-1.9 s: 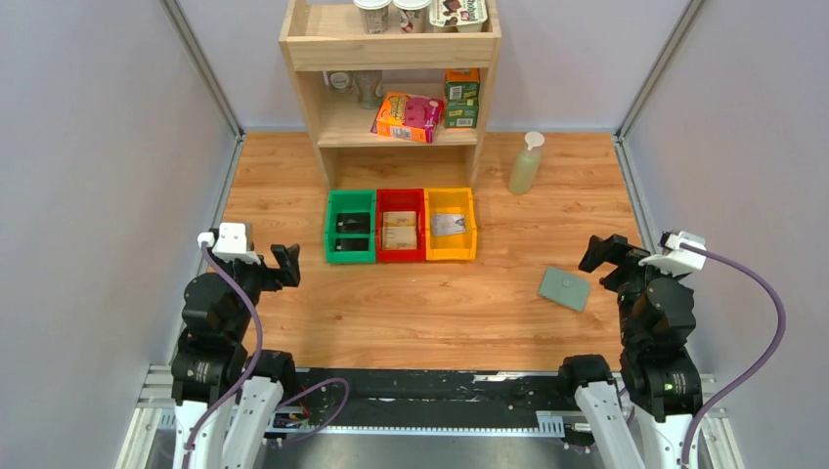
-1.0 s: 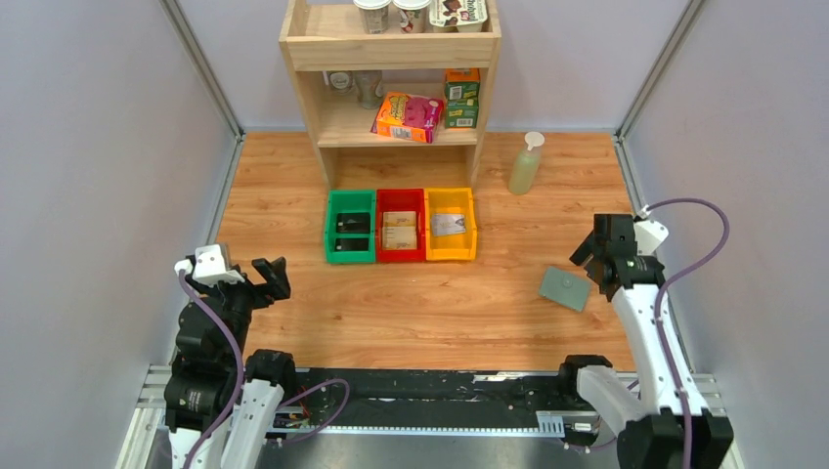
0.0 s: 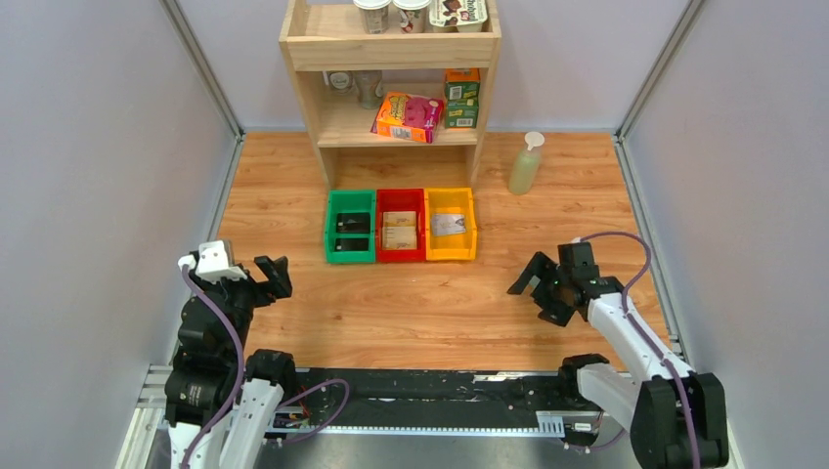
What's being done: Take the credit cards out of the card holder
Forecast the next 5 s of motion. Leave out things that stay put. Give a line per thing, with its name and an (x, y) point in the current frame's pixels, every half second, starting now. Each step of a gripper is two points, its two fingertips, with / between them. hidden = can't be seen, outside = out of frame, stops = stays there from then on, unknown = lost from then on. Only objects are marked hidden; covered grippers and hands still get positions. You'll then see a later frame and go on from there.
green card holder: (553, 285) (549, 281) (530, 279) (525, 279) (525, 279) (525, 279) (464, 298) (440, 298) stops
robot's left gripper: (244, 263)/(284, 256) (245, 263)/(285, 255) (249, 262)/(288, 255) (251, 261)/(290, 255) (255, 261)/(293, 255) (301, 262)/(333, 258) (355, 290)/(384, 290) (368, 304)/(399, 304) (385, 289)/(418, 294) (404, 288)/(435, 302) (419, 286)/(450, 304)
robot's right gripper: (511, 290)/(540, 312) (543, 254)/(576, 273) (511, 273)/(543, 287) (525, 277)/(549, 284) (522, 278)/(539, 283) (529, 278)/(532, 279) (476, 299)/(478, 299) (456, 305)/(464, 306) (466, 310)/(473, 312) (471, 305)/(473, 306) (468, 302)/(468, 302)

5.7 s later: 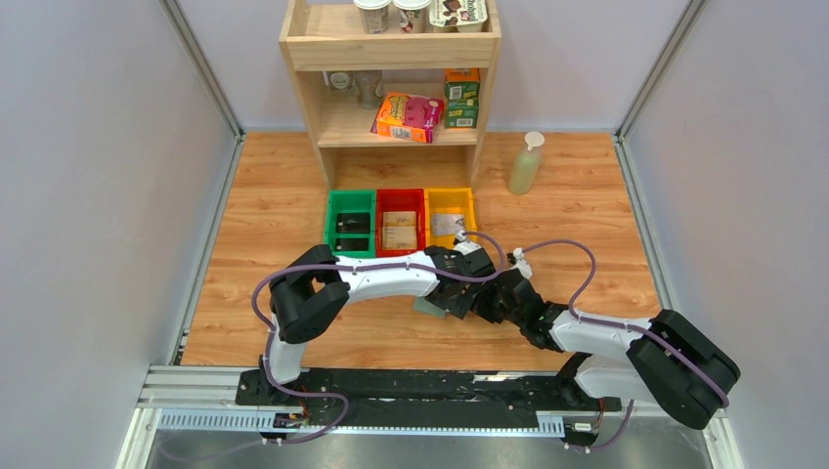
green card holder: (435, 295) (435, 295) (434, 294) (431, 296) (430, 303) (434, 307) (438, 307) (441, 306) (442, 306) (439, 308) (431, 312)
robot's left gripper: (421, 291)/(452, 308) (417, 286)/(448, 302) (414, 280)/(439, 291) (403, 284)/(406, 285) (404, 301)/(404, 301) (408, 309)/(408, 309) (417, 307)/(417, 307) (419, 306)/(419, 306) (421, 306)/(421, 306) (419, 310)/(419, 310) (399, 319)/(406, 316)
robot's right gripper: (463, 301)/(463, 301) (464, 302)/(464, 302) (464, 303)/(464, 303) (466, 306)/(466, 306) (464, 302)/(478, 306) (450, 279)/(480, 281) (433, 295)/(462, 299) (430, 303)/(459, 308) (421, 302)/(449, 305) (413, 301)/(441, 304) (392, 302)/(419, 304)

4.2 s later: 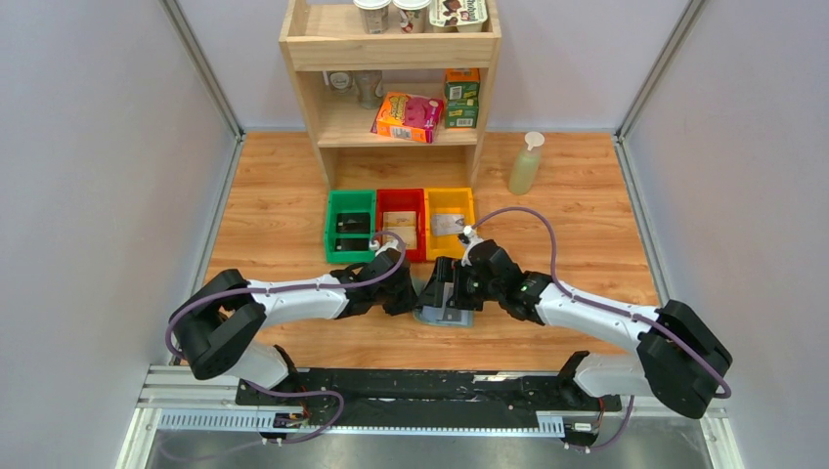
green card holder: (443, 306) (435, 311) (426, 313) (425, 314) (427, 312) stops
black credit card: (451, 304) (444, 310) (437, 312) (435, 312) (438, 311) stops
robot's left gripper: (422, 306)/(422, 306) (411, 313)/(412, 313) (389, 321)/(401, 314) (377, 324)/(391, 314) (386, 320)/(401, 312) (395, 318)/(399, 315) stops
robot's right gripper: (418, 301)/(445, 303) (403, 299)/(429, 301) (385, 301)/(411, 302) (380, 306)/(406, 309) (390, 296)/(418, 296) (418, 299)/(451, 299) (421, 303)/(454, 304) (418, 306)/(452, 306) (422, 304)/(457, 304) (419, 307)/(453, 306) (416, 307)/(450, 306)

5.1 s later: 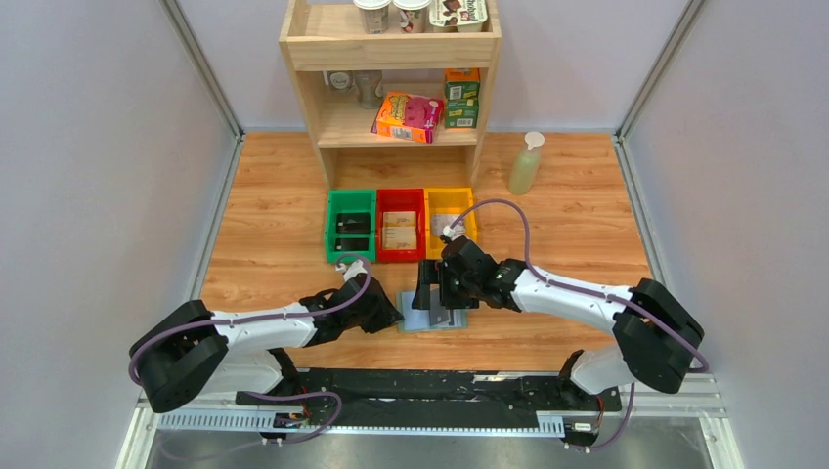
black credit card: (439, 307) (419, 310) (418, 310) (418, 310) (420, 310) (421, 309) (420, 307) (423, 308) (429, 306) stops
robot's left gripper: (398, 318)/(402, 317) (399, 318)/(403, 316) (394, 315)/(402, 310) (399, 309)/(405, 306) (406, 309)/(406, 309) (407, 309)/(407, 309) (408, 309)/(408, 309) (409, 308)/(409, 308) (411, 308)/(411, 308) (411, 306)/(411, 306) (416, 301)/(416, 301)
robot's right gripper: (414, 305)/(446, 304) (394, 306)/(423, 306) (395, 299)/(424, 299) (413, 300)/(434, 301) (416, 303)/(431, 306) (418, 302)/(427, 304) (414, 303)/(420, 304) (415, 304)/(421, 306) (424, 302)/(427, 304) stops

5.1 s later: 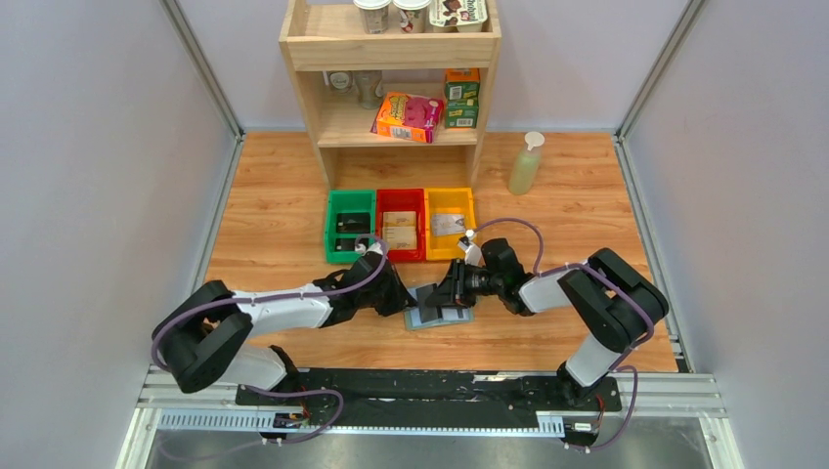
black credit card: (429, 303) (431, 303) (435, 303) (446, 300) (462, 281) (464, 271) (461, 266) (458, 260) (456, 263) (456, 264) (396, 230)
robot's left gripper: (417, 304)/(417, 304) (420, 310)/(420, 310) (420, 310)/(420, 310) (411, 307)/(411, 307) (409, 256)/(428, 264) (396, 236)/(425, 265) (410, 250)/(428, 284) (439, 266)/(447, 292) (456, 270)/(456, 272) (447, 268)/(447, 268) (389, 234)/(389, 234)
robot's right gripper: (425, 300)/(428, 302) (429, 301)/(431, 302) (440, 297)/(440, 297) (453, 293)/(453, 293) (471, 276)/(471, 276) (473, 265)/(473, 265) (468, 261)/(468, 261) (465, 255)/(465, 255) (467, 256)/(467, 256) (465, 238)/(481, 262) (485, 233)/(514, 236)

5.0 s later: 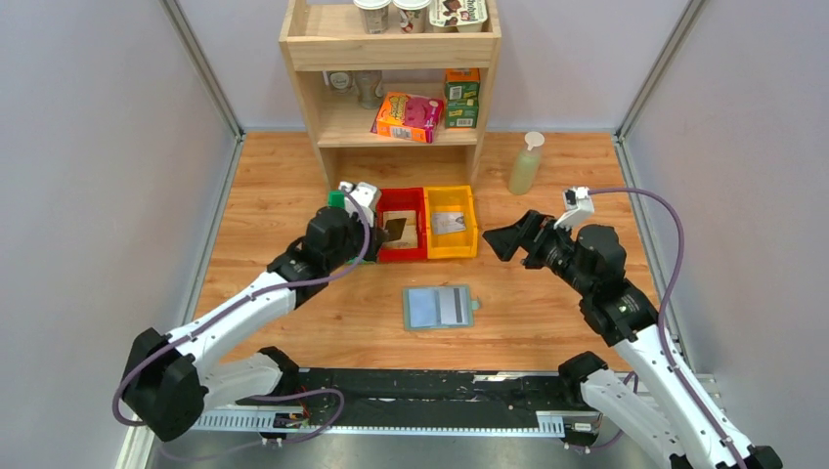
black credit card: (395, 229) (349, 220) hidden hidden hidden hidden (352, 231) stops
robot's left gripper: (388, 234)/(388, 234) (343, 223)/(343, 223) (355, 222)/(355, 222) (340, 219)/(355, 215) (360, 237)/(382, 238) (405, 292)/(420, 293) (405, 307)/(419, 306) (407, 312)/(417, 311) stops
robot's right gripper: (486, 233)/(514, 236) (493, 242)/(525, 239) (496, 244)/(530, 239) (497, 248)/(531, 244) (481, 259)/(513, 256) (449, 299)/(479, 298) (445, 306)/(465, 306) (444, 309)/(463, 309) (449, 306)/(470, 306) stops

